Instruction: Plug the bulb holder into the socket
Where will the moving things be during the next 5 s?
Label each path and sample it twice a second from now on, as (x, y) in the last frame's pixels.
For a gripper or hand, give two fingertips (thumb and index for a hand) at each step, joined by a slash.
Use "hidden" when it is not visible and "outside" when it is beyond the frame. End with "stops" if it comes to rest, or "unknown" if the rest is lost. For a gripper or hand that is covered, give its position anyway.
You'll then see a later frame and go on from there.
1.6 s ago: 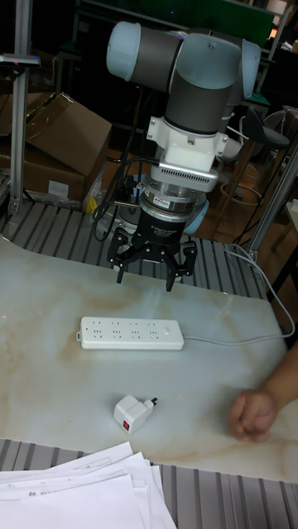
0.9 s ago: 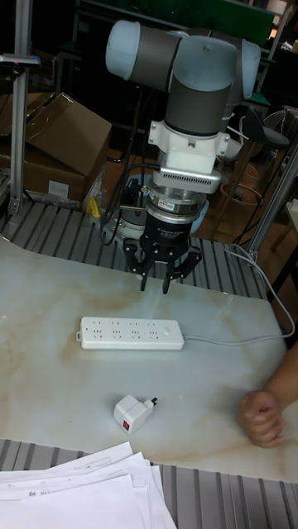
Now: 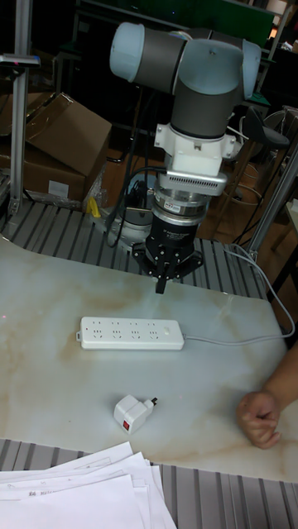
white bulb holder with red switch: (133, 413) (133, 413) (133, 413) (133, 413) (133, 413) (133, 413) (134, 413) (136, 413) (138, 410) (137, 407) (132, 405)
black two-finger gripper: (158, 292)/(162, 293) (155, 296)/(159, 296) (153, 299)/(156, 299) (154, 299)/(158, 299) (157, 297)/(160, 298) (159, 296)/(163, 296) (160, 297)/(164, 297) (159, 297)/(163, 297) (153, 305)/(163, 304) (150, 320)/(169, 318) (157, 340)/(182, 335)
human hand: (257, 417)/(275, 423) (253, 423)/(273, 429) (250, 429)/(271, 434) (254, 436)/(273, 441) (258, 439)/(274, 442) (258, 440)/(273, 445) (224, 430)/(232, 435) (170, 412)/(169, 407) (160, 410)/(159, 402) (159, 411)/(158, 402) (155, 410)/(146, 397)

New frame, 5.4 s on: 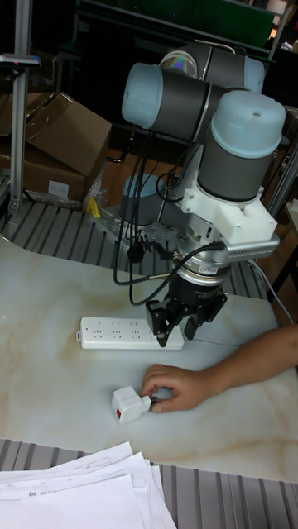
white bulb holder with red switch: (130, 404) (130, 404) (129, 403) (129, 403) (133, 402) (144, 398) (152, 405) (162, 434) (157, 424) (149, 411) (141, 378)
black two-finger gripper: (163, 346)/(189, 339) (162, 369)/(186, 361) (164, 383)/(188, 374) (171, 366)/(196, 360) (167, 359)/(193, 353) (158, 370)/(185, 362) (150, 387)/(177, 378) (144, 400)/(171, 390) (146, 404)/(173, 393) (148, 410)/(175, 398) (145, 407)/(174, 396)
human hand: (153, 409)/(143, 395) (153, 403)/(144, 394) (154, 402)/(142, 393) (153, 409)/(137, 390) (152, 397)/(143, 388) (159, 383)/(148, 381) (160, 387)/(144, 384) (169, 416)/(133, 396) (166, 413)/(133, 401) (163, 410)/(133, 409) (152, 384)/(130, 385)

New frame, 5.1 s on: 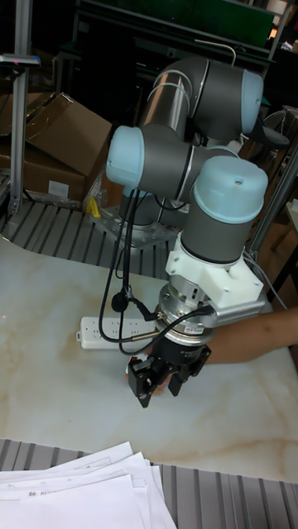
white bulb holder with red switch: (139, 371) (145, 375) (152, 381) (162, 376) (165, 376) (168, 377) (169, 376) (170, 373) (168, 369) (170, 364) (179, 365)
black two-finger gripper: (145, 407)/(174, 395) (149, 397)/(177, 382) (154, 385)/(180, 367) (157, 382)/(181, 361) (157, 384)/(180, 364) (156, 387)/(178, 368) (159, 386)/(178, 368) (159, 384)/(177, 367) (156, 379)/(175, 363) (158, 373)/(178, 358) (165, 375)/(187, 360)
human hand: (150, 379)/(130, 380) (156, 376)/(133, 385) (163, 373)/(137, 392) (167, 369)/(136, 393) (167, 374)/(137, 396) (168, 380)/(139, 400) (167, 382)/(140, 396) (166, 383)/(141, 392) (172, 381)/(159, 383) (197, 354)/(188, 350) (199, 333)/(188, 326)

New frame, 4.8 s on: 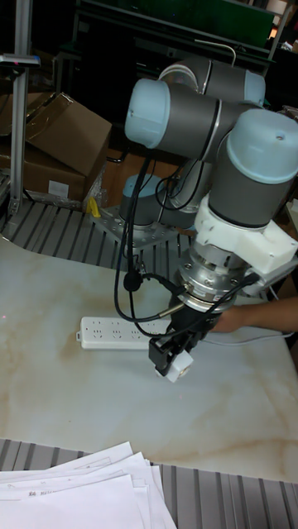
white bulb holder with red switch: (176, 365) (182, 366) (189, 366) (197, 370) (202, 372) (203, 373) (205, 373) (205, 373) (206, 374) (203, 375) (201, 377)
black two-finger gripper: (163, 375)/(184, 360) (169, 375)/(190, 360) (175, 376)/(196, 361) (184, 381)/(205, 365) (189, 383)/(209, 366) (190, 383)/(211, 367) (192, 384)/(212, 368) (192, 384)/(212, 368) (193, 384)/(213, 368) (190, 386)/(211, 370) (189, 388)/(209, 371)
human hand: (197, 332)/(186, 325) (201, 334)/(190, 327) (205, 337)/(194, 328) (207, 337)/(196, 329) (208, 338)/(197, 329) (209, 338)/(198, 329) (209, 338)/(198, 330) (209, 337)/(198, 329) (208, 335)/(197, 329) (204, 303)/(192, 298) outside

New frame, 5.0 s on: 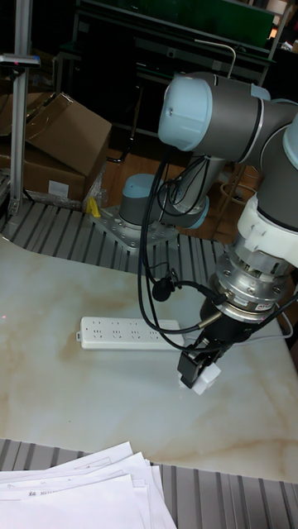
white bulb holder with red switch: (201, 377) (199, 376) (197, 375) (198, 373) (198, 370) (195, 364) (192, 358) (181, 348) (168, 337) (161, 330) (157, 325)
black two-finger gripper: (189, 388)/(209, 371) (187, 387)/(207, 370) (185, 385)/(205, 369) (186, 384)/(206, 367) (185, 379)/(205, 364) (181, 373)/(203, 359) (177, 367)/(201, 354) (166, 355)/(192, 346) (152, 343)/(179, 337) (145, 337)/(173, 330) (142, 331)/(169, 327)
human hand: outside outside outside outside outside outside (199, 335)/(189, 327) (197, 337)/(188, 328) (193, 338)/(186, 330) (194, 339)/(186, 331) (195, 340)/(181, 329)

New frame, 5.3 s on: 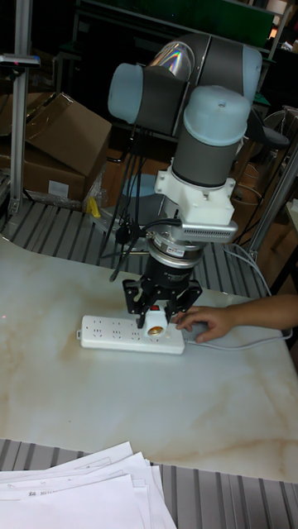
white bulb holder with red switch: (155, 323) (140, 320) (130, 317) (124, 317) (127, 321) (130, 325) (130, 327) (129, 328) (127, 323) (124, 317) (122, 312)
black two-finger gripper: (140, 328)/(167, 325) (126, 324)/(152, 327) (116, 321)/(141, 325) (110, 320)/(136, 325) (113, 324)/(139, 329) (116, 328)/(142, 334) (115, 330)/(141, 336) (115, 331)/(141, 338) (113, 326)/(138, 332) (110, 320)/(135, 326) (109, 315)/(132, 321)

